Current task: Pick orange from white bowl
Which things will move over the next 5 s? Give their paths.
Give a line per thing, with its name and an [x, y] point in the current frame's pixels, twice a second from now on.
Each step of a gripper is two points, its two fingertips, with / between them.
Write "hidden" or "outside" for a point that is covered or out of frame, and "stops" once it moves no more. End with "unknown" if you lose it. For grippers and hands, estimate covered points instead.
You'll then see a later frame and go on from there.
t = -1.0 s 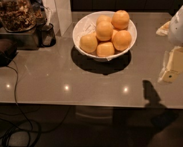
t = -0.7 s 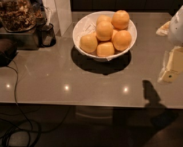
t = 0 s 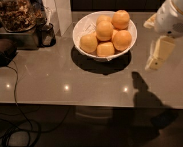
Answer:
robot gripper: [149, 69]/[145, 25] [131, 54]/[127, 14] [127, 49]/[123, 9] [123, 43]/[119, 9] [120, 38]/[117, 16] [115, 34]/[113, 22] [109, 35]/[106, 19] [103, 37]/[99, 13] [100, 38]/[96, 13] [102, 42]/[98, 18] [103, 42]/[99, 21]

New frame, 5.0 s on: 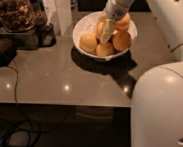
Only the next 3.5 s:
orange: [104, 31] [104, 31] [104, 32] [104, 32] [109, 28] [116, 23] [130, 24] [142, 26]
robot gripper: [103, 42]/[99, 21] [102, 40]/[101, 23] [102, 40]/[102, 24] [102, 40]/[102, 24] [107, 38]/[106, 20] [115, 35]/[112, 15] [127, 37]/[124, 16] [137, 40]/[135, 17]

